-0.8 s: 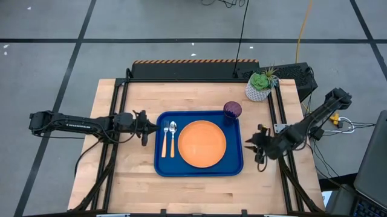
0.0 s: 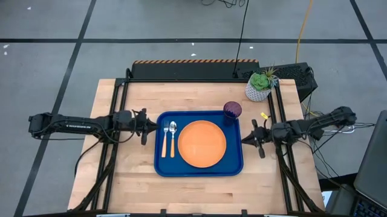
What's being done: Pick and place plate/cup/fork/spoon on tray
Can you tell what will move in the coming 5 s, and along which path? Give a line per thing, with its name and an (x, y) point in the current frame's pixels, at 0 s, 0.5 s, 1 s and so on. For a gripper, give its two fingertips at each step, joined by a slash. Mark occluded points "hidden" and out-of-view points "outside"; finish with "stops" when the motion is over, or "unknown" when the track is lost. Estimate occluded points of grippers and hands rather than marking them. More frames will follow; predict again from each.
robot's left gripper: (162, 127)/(162, 127) (160, 125)/(160, 125) (155, 125)/(155, 126) (152, 126)/(152, 126) (152, 128)/(152, 128) (152, 132)/(152, 132) (153, 128)/(153, 128) stops

